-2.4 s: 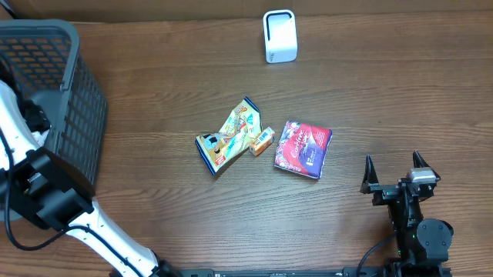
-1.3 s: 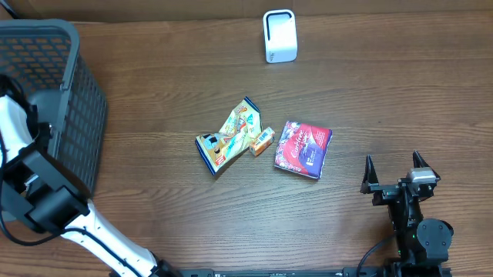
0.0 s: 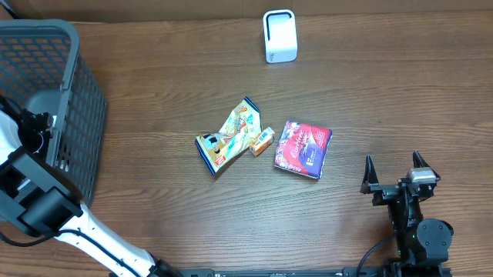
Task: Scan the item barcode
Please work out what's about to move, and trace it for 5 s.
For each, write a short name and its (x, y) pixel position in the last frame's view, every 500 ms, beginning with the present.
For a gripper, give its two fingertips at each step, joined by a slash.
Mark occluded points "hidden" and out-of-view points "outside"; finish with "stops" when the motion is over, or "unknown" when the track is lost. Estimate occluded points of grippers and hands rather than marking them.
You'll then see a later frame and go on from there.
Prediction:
white tube with gold cap: hidden hidden (18, 96) (28, 32) (246, 28) (327, 75) (355, 129) (353, 134) stops
robot's left gripper: (49, 164)/(68, 159) (52, 156)/(55, 155) (12, 97)/(13, 96) (28, 19)/(29, 18) (247, 25)/(249, 25) (334, 82)/(337, 83) (351, 107)/(357, 107) (330, 91)/(345, 91) (250, 49)/(296, 52) (206, 62)/(257, 71) (134, 94)/(180, 79)

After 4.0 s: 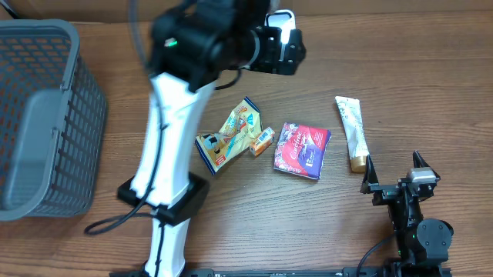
robot's left gripper: (250, 49)/(296, 52) (206, 62)/(257, 71) (134, 94)/(180, 79) (126, 95)/(172, 78) (121, 96)/(168, 78) stops
robot's right gripper: (367, 158)/(411, 153) (367, 158)/(411, 153) (367, 158)/(411, 153) (367, 158)/(411, 153) (341, 177)/(381, 149) (352, 165)/(393, 135) (346, 105)/(374, 100) (341, 119)/(370, 125) (343, 130)/(375, 137) (322, 146)/(355, 148) (326, 118)/(359, 120)

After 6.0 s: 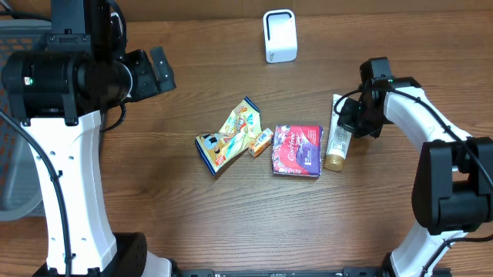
white tube with gold cap: (340, 132) (339, 133) (337, 134) (337, 134) (338, 134) (338, 134) (346, 129) (338, 116) (318, 100) (305, 85) (311, 89)
robot's right gripper: (345, 130)/(345, 130) (355, 136)/(355, 136) (337, 125)/(337, 125) (355, 129)/(358, 131) (324, 113)/(357, 123) (322, 142)/(355, 153) (337, 146)/(350, 149) (340, 120)/(350, 122) (314, 106)/(319, 109) (302, 92)/(303, 96) (303, 90)/(303, 94)

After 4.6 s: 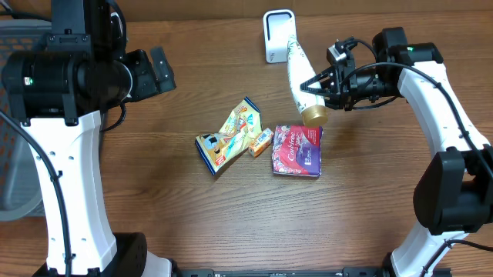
white tube with gold cap: (304, 82) (313, 91) (334, 107) (363, 126) (382, 138) (382, 138) (382, 138) (382, 138) (371, 132) (320, 109) (295, 127)
robot's right gripper: (303, 89)/(302, 94) (303, 96)/(305, 100) (358, 112)/(366, 115) (376, 130)/(386, 134) (366, 122)/(388, 130) (363, 127)/(386, 130) (371, 132)/(394, 133) (373, 133)/(391, 135) (379, 132)/(380, 132) (319, 101)/(320, 101) (288, 118)/(289, 119)

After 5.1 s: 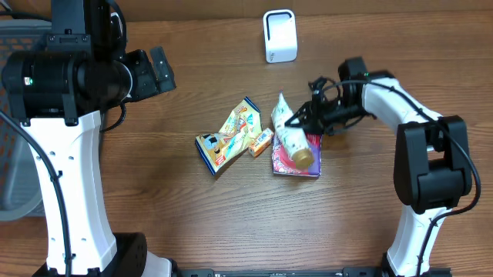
white tube with gold cap: (291, 132) (306, 135) (306, 135) (306, 135) (307, 137) (307, 130) (289, 59) (279, 26) (276, 30) (276, 30) hidden
pink and purple Carefree pack: (297, 151) (314, 145) stops
robot's right gripper: (287, 126)/(288, 128) (307, 124)/(324, 132) (314, 120)/(334, 119) (292, 143)/(315, 129) (306, 141)/(313, 137) (308, 130)/(309, 130) (289, 53)/(289, 53) (281, 19)/(282, 19) (277, 31)/(277, 31) (278, 32)/(278, 32) (385, 28)/(385, 28)

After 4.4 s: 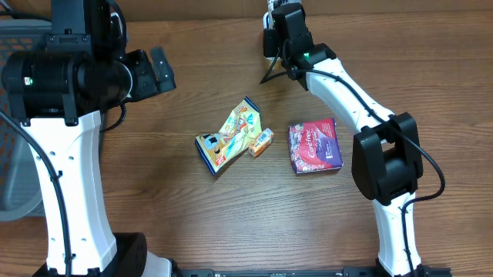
white tube with gold cap: (276, 30) hidden hidden hidden hidden hidden (491, 123) stops
robot's right gripper: (277, 32)/(277, 32) (352, 21)/(352, 22) (487, 79)/(487, 79) outside outside outside outside outside outside (464, 51)/(475, 70) (320, 110)/(348, 115)

